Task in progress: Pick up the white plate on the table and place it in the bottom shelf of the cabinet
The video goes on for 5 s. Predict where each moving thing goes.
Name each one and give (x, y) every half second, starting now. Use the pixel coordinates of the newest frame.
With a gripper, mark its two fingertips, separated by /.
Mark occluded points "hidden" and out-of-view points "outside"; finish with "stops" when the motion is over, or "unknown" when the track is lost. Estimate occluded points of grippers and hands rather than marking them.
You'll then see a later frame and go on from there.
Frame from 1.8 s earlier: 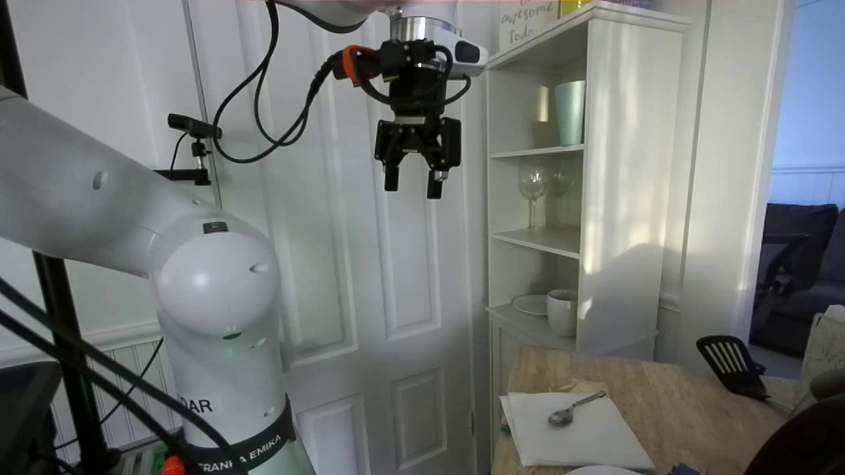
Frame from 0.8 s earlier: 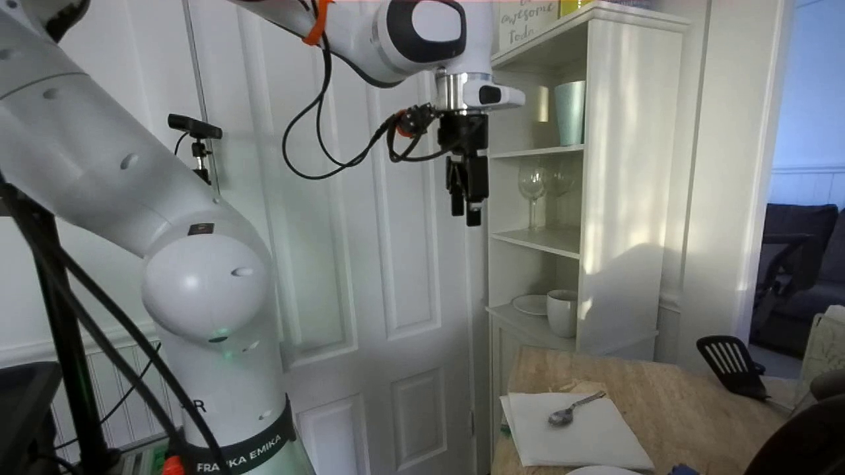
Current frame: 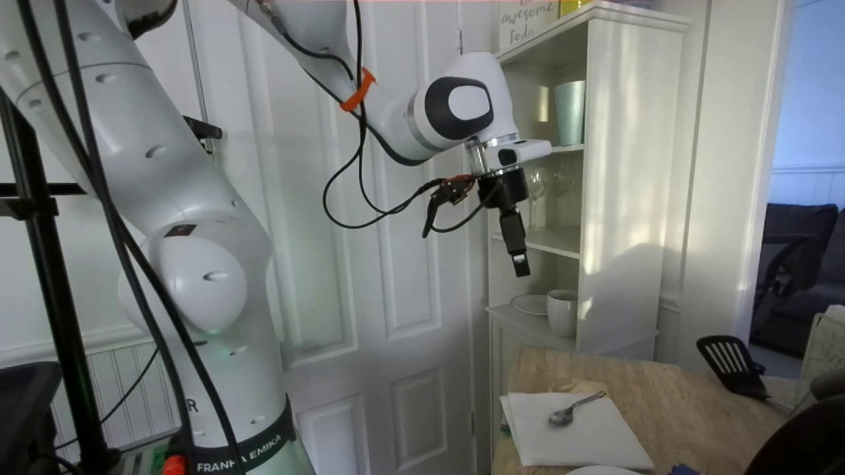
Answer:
gripper: (525, 274)/(523, 260) (525, 274)/(523, 260) (516, 283)/(516, 274) (521, 308)/(518, 310) (551, 362)/(537, 366) (572, 414)/(551, 415) (576, 441)/(552, 440) (585, 456)/(559, 455) (598, 467)/(568, 464) outside outside

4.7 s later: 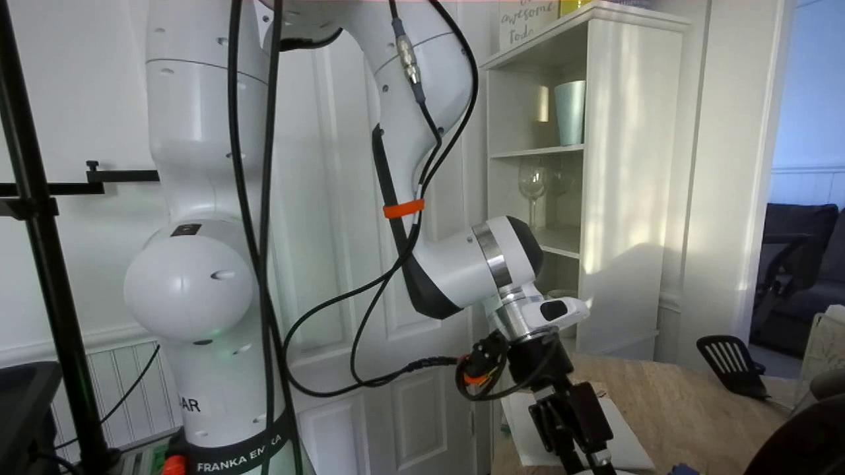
gripper: outside outside outside outside outside (604, 469)/(599, 468) (602, 435)/(597, 434) (602, 427)/(591, 424) (598, 445)/(578, 441) (597, 465)/(580, 460) (597, 471)/(583, 467)

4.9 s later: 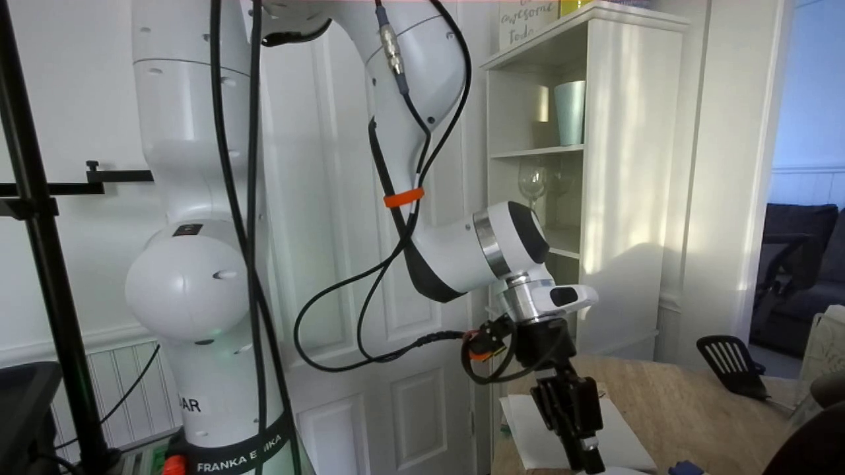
white plate: (614, 471) (614, 471) (616, 472) (619, 473) hidden hidden (642, 467) (640, 463) (617, 404) (557, 327) (518, 298)
gripper: (596, 467)/(581, 463) (601, 474)/(586, 470) outside/(586, 473) outside outside outside outside (612, 442)/(610, 443) (583, 369)/(581, 370) (518, 296)/(516, 297) (473, 282)/(471, 283)

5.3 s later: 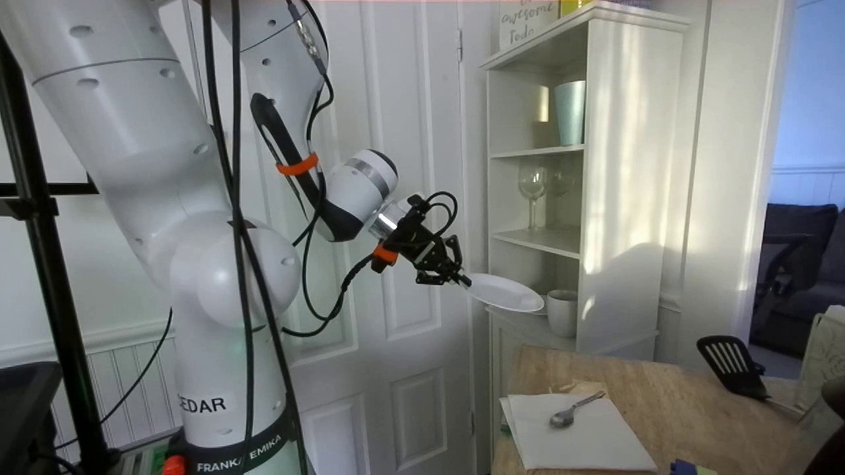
white plate: (502, 293) (502, 293) (500, 273) (497, 273) (504, 278) (510, 279) (518, 282) (526, 285) (531, 281) (533, 284) (534, 288)
gripper: (469, 282)/(467, 284) (469, 282)/(467, 284) (471, 271)/(470, 272) (471, 273)/(470, 275) (482, 279)/(482, 281) (489, 281)/(489, 283) (491, 282)/(490, 283) (504, 286)/(503, 287) (510, 284)/(509, 285) (515, 282)/(515, 283) (517, 289)/(517, 291)

